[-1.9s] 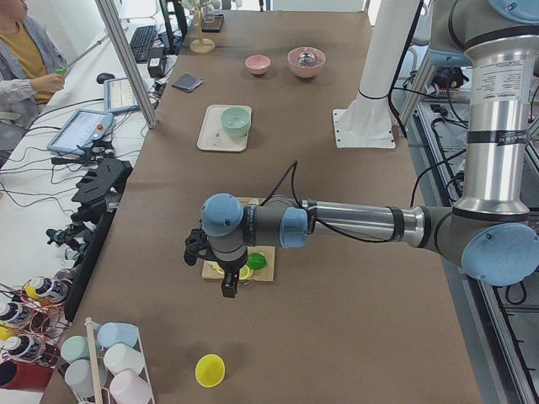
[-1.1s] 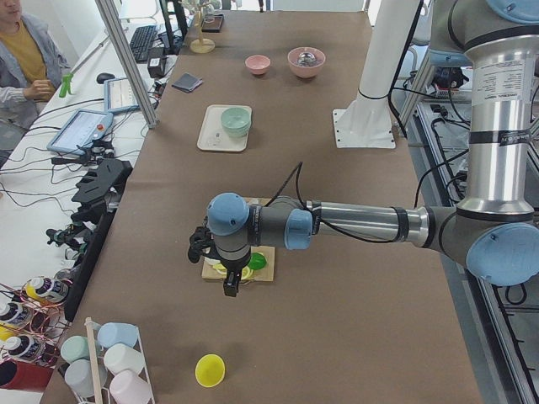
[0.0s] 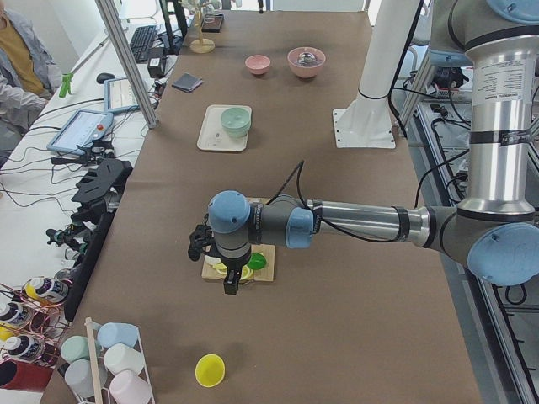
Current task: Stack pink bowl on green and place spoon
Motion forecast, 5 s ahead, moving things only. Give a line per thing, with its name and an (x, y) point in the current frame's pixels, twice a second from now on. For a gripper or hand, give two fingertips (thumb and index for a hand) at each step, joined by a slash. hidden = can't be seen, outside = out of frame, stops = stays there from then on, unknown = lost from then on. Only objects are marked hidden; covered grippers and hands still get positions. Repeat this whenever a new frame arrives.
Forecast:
small pink bowl: (258, 64) (258, 64) (258, 64) (258, 64) (258, 64) (258, 64) (256, 65) (255, 66) (254, 66) (242, 79) (233, 92)
hand on the left: outside (42, 106)/(43, 112) (35, 116)/(34, 123) (32, 122)/(29, 129) stops
robot's left gripper: (235, 288)/(242, 258) (234, 285)/(241, 255) (234, 284)/(241, 255) (234, 285)/(241, 255) (234, 286)/(242, 256) (234, 285)/(242, 256) (233, 285)/(241, 255) (233, 284)/(241, 255) (234, 277)/(241, 248) (237, 244)/(237, 219) (240, 233)/(238, 210)
robot's right gripper: (262, 12)/(260, 4) (262, 13)/(259, 5) (262, 16)/(259, 9) (261, 31)/(259, 24) (260, 43)/(258, 36) (260, 53)/(259, 46) (260, 60)/(259, 54) (259, 62)/(258, 59) (255, 61)/(255, 61) (244, 74)/(244, 74) (236, 92)/(236, 91)

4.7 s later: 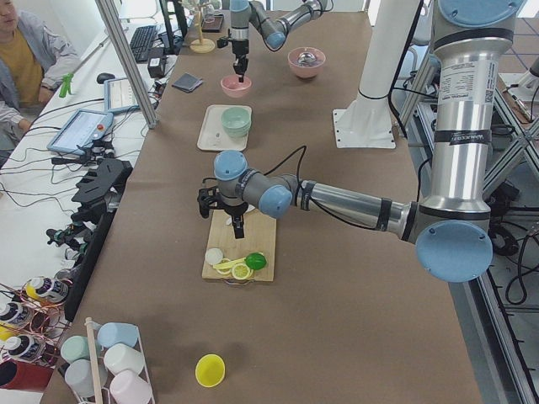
small pink bowl: (236, 86) (231, 97) (228, 106) (229, 107) (229, 108) (232, 113) (234, 117) stops
white spoon: (243, 211) (243, 211) (243, 211) (243, 211) (243, 211) (243, 211) (243, 211) (243, 208) (243, 206) (239, 170) (234, 133)
robot's left gripper: (239, 236)/(237, 212) (242, 233)/(240, 210) (246, 225)/(243, 205) (250, 224)/(246, 205) (241, 219)/(236, 202) (240, 221)/(236, 205) (240, 221)/(237, 208) (239, 218)/(237, 213) (239, 212)/(237, 208) (231, 168)/(229, 165) (224, 124)/(222, 121)
robot's right gripper: (240, 82)/(241, 82) (235, 97)/(235, 96) (235, 102)/(235, 102) (235, 104)/(235, 103) (234, 104)/(235, 104) (231, 103)/(236, 100) (224, 77)/(234, 74) (224, 56)/(233, 54) (223, 45)/(232, 44) (225, 32)/(233, 32) (231, 31)/(237, 29)

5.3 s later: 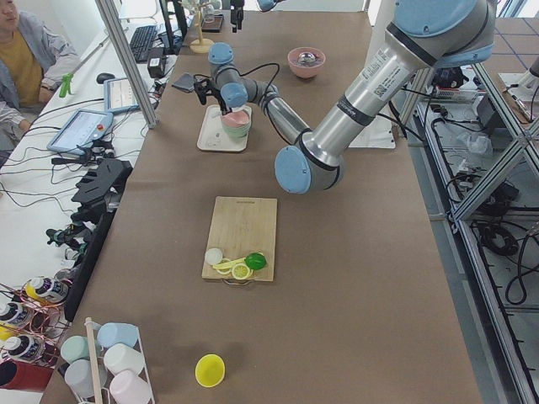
hand on the left: (30, 124)/(28, 131) (30, 124)/(28, 131) (30, 124)/(28, 131) (32, 122)/(29, 130) (33, 120)/(30, 128) (29, 105)/(27, 111) (11, 56)/(10, 53) (8, 41)/(7, 37) (7, 31)/(5, 25) stops
hand on the right: (40, 100)/(42, 105) (40, 100)/(42, 105) (40, 100)/(42, 105) (39, 100)/(41, 105) (39, 100)/(40, 105) (34, 91)/(34, 96) (19, 59)/(13, 65) (15, 43)/(9, 46) (12, 30)/(8, 29) (11, 21)/(7, 19) (13, 21)/(9, 21)
robot's left gripper: (225, 115)/(223, 112) (227, 112)/(226, 109) (223, 113)/(221, 106) (225, 121)/(220, 104) (227, 167)/(226, 148) (237, 238)/(246, 217) (251, 278)/(261, 253) (252, 270)/(261, 245) (250, 267)/(259, 242) stops
robot's right gripper: (235, 32)/(239, 29) (236, 33)/(240, 29) (236, 33)/(240, 29) (238, 32)/(241, 28) (248, 25)/(248, 20) (262, 24)/(259, 17) stops

